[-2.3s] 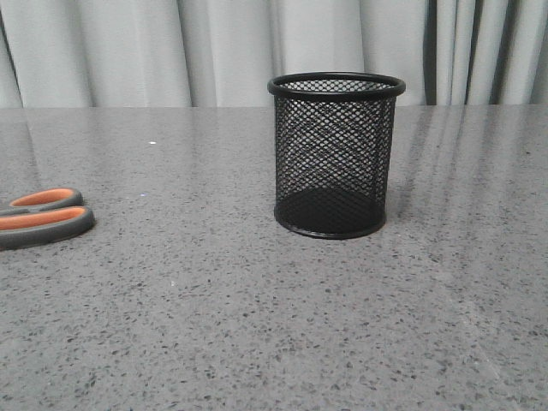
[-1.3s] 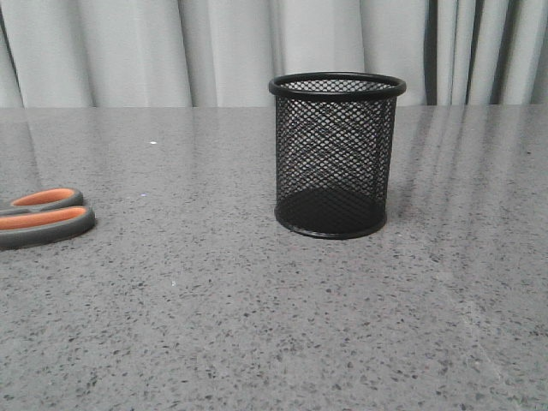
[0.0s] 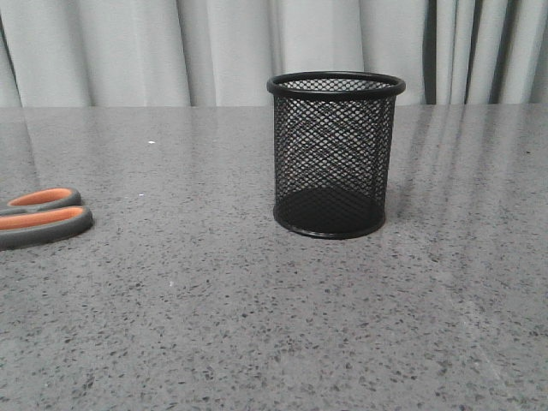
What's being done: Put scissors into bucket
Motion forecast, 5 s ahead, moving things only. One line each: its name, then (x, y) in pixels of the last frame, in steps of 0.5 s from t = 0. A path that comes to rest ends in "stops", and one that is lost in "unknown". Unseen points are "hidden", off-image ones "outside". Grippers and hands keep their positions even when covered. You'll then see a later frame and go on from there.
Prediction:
grey and orange scissors: (26, 220) (26, 220) (26, 220) (26, 220) (30, 220) (39, 180) (56, 19) hidden hidden hidden (375, 26)

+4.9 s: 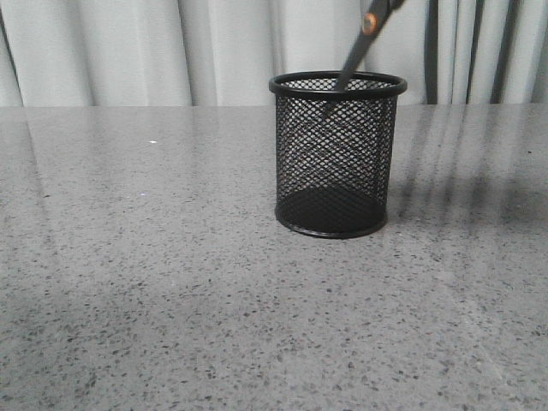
grey and orange scissors: (373, 17) (383, 62) (363, 71) (353, 75) stops

